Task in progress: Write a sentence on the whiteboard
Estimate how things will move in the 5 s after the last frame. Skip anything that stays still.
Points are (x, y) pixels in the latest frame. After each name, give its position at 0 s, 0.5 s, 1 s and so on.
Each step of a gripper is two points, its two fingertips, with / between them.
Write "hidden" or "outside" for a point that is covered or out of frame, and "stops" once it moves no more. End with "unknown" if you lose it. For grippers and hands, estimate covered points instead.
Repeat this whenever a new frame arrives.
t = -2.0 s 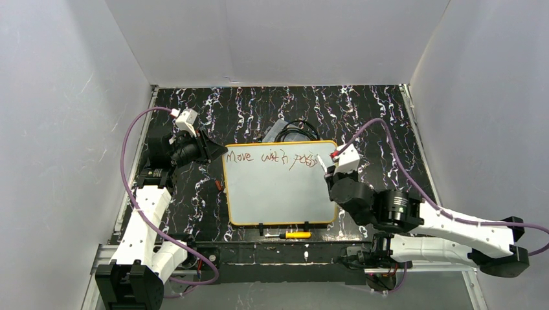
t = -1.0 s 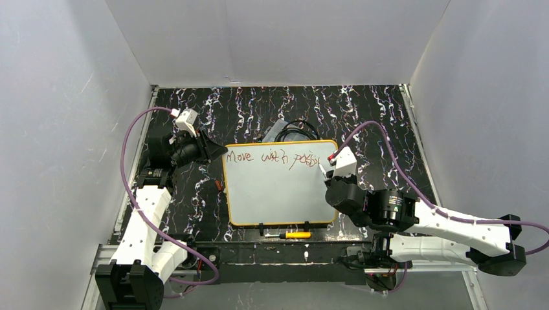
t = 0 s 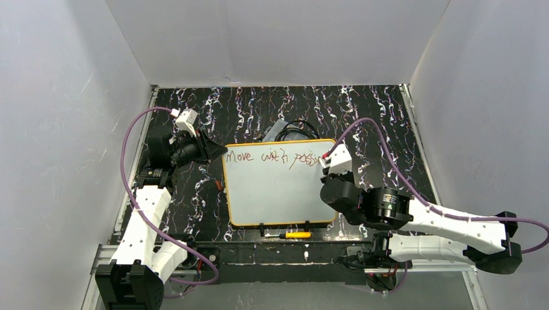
white marker pen: (325, 170) (332, 169) (333, 171) (333, 173) (333, 169) (334, 168) (336, 169) (337, 169) (307, 166) (280, 172) (267, 182)
robot's right gripper: (328, 177)/(330, 176) (333, 175)/(335, 174) (336, 179)/(338, 179) (336, 181)/(338, 180) (334, 175)/(337, 175) (339, 175)/(341, 175) (339, 180)/(341, 180) (339, 181)/(341, 180) (312, 169)/(314, 168) (267, 187)/(269, 185) (256, 199)/(257, 197)

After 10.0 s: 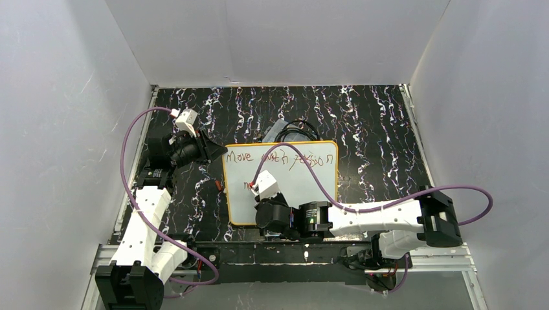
robot's right gripper: (263, 204)/(265, 203) (264, 201)/(266, 200) (263, 198)/(265, 197) (266, 198)/(267, 197) (266, 203)/(268, 202) (267, 201)/(269, 200) (268, 198)/(270, 196) (269, 204)/(271, 202) (271, 204)/(273, 203) (271, 197)/(273, 196) (273, 198)/(275, 197)

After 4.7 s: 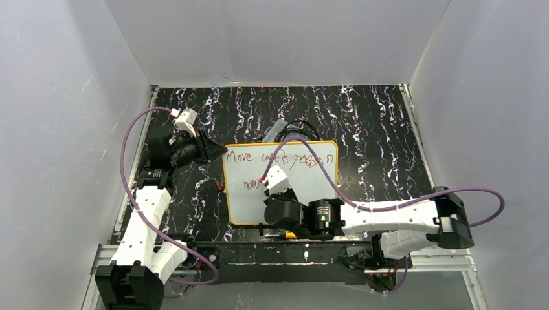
white marker pen: (268, 191) (266, 195) (265, 199) (272, 192) (281, 170) (298, 139) (314, 130) stops
robot's left gripper: (225, 148)/(227, 148) (225, 148)/(227, 148) (225, 148)/(227, 148) (222, 148)/(230, 149) (208, 137)/(225, 138) (195, 176)/(210, 167) (209, 193)/(218, 186) (210, 189)/(218, 184) (212, 182)/(216, 181) (207, 189)/(211, 187) (208, 192)/(212, 190)
robot's right gripper: (273, 197)/(274, 195) (272, 201)/(274, 199) (274, 205)/(276, 203) (277, 201)/(278, 200) (280, 179)/(283, 178) (299, 141)/(302, 140) (314, 136)/(316, 135) stops

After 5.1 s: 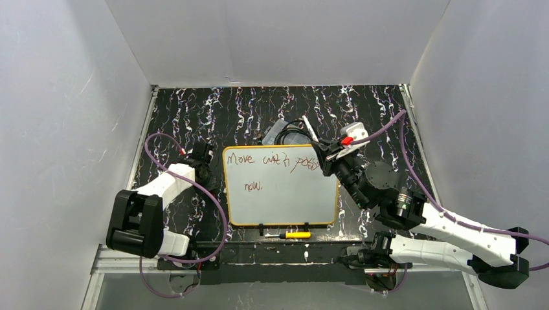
white marker pen: (313, 134) (297, 144) (275, 159) (256, 168) (249, 166) (248, 165) (247, 165) (245, 163) (242, 160) (237, 156) (231, 152)
red marker cap: hidden hidden (205, 149) (217, 143) (225, 144) (226, 144) (227, 145) (227, 146) (226, 145) (225, 142) (220, 138)
robot's left gripper: (208, 192)/(211, 191) (208, 182)/(210, 181) (197, 143)/(198, 141) (215, 137)/(216, 136) (221, 139)/(222, 138) (222, 139)/(222, 137) (223, 141)/(224, 139) (224, 141)/(225, 140) (226, 143)/(226, 142) (223, 138)/(223, 137) (219, 135)/(219, 133)
robot's right gripper: (313, 140)/(316, 139) (306, 145)/(308, 143) (274, 163)/(276, 162) (256, 175)/(257, 173) (250, 170)/(252, 168) (248, 171)/(250, 169) (249, 169)/(251, 167) (248, 168)/(249, 167) (243, 164)/(245, 163) (237, 157)/(239, 156) (232, 153)/(234, 152)

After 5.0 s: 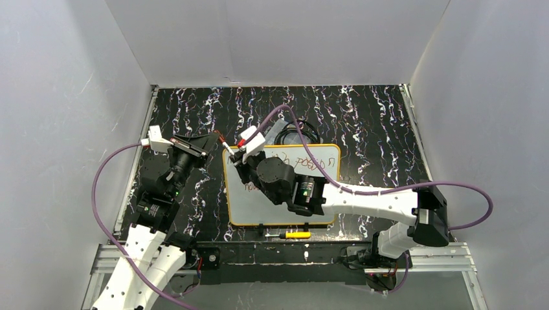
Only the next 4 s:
white marker pen: (231, 152) (230, 138) (248, 125) (324, 88) (355, 127) (354, 160) (353, 169) stops
red marker cap: (220, 138) (221, 122) (239, 106) (321, 72) (355, 114) (355, 148) hidden (354, 157) (354, 157)
robot's left gripper: (219, 135)/(219, 134) (220, 138)/(221, 137) (222, 134)/(232, 128) (198, 125)/(223, 123) (175, 148)/(201, 141) (165, 158)/(191, 149) (158, 159)/(185, 149) (158, 156)/(186, 148) (160, 154)/(188, 148)
robot's right gripper: (232, 154)/(234, 152) (229, 149)/(231, 148) (244, 131)/(246, 130) (315, 92)/(318, 91) (366, 123)/(368, 123) (355, 161)/(357, 161) (349, 166)/(363, 169) (354, 139)/(379, 143) (360, 129)/(386, 130)

